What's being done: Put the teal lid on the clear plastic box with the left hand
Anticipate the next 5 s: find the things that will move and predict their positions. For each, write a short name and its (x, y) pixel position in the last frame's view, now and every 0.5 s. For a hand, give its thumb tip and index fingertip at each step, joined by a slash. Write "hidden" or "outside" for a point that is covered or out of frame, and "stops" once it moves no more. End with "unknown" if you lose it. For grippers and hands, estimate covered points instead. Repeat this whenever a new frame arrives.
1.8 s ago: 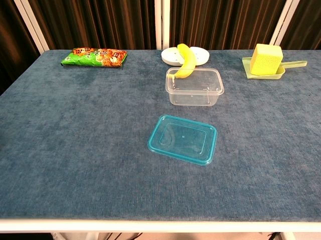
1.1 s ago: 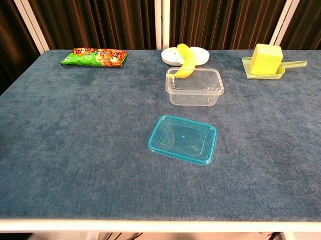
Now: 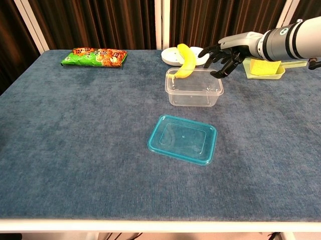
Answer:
teal plastic lid: (183, 140) (183, 140) (183, 140) (183, 140) (183, 140) (183, 140) (183, 140) (183, 140) (183, 138) (163, 115) (168, 78)
left robot hand: outside outside (16, 104)/(56, 41) (115, 130)/(165, 81) (136, 144)/(179, 100) (148, 151)/(187, 112) (156, 154)/(192, 114) (162, 158)/(196, 119) (163, 156)/(197, 119) (140, 135)/(177, 94) (145, 97)/(182, 60)
right robot hand: (211, 74)/(199, 56) (224, 78)/(210, 60) (268, 38)/(253, 4) outside outside outside outside outside outside outside outside

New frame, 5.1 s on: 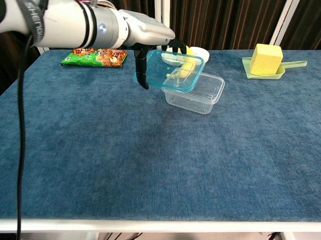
teal plastic lid: (170, 71) (193, 80) (191, 83) (194, 84) (193, 86) stops
left robot hand: (147, 89)/(184, 53) (171, 94)/(207, 67) (171, 96)/(204, 70) (175, 95)/(207, 70) (174, 98)/(206, 72) (174, 101)/(207, 74) (163, 98)/(197, 70) (156, 104)/(188, 76) (153, 105)/(187, 76) (147, 110)/(182, 81) (141, 119)/(175, 90)

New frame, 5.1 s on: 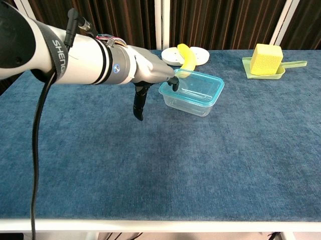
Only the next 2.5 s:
teal plastic lid: (192, 87) (198, 88) stops
left robot hand: (141, 120)/(175, 91) (151, 119)/(186, 89) (176, 128)/(215, 97) (173, 129)/(210, 99) (128, 67)/(154, 26) outside

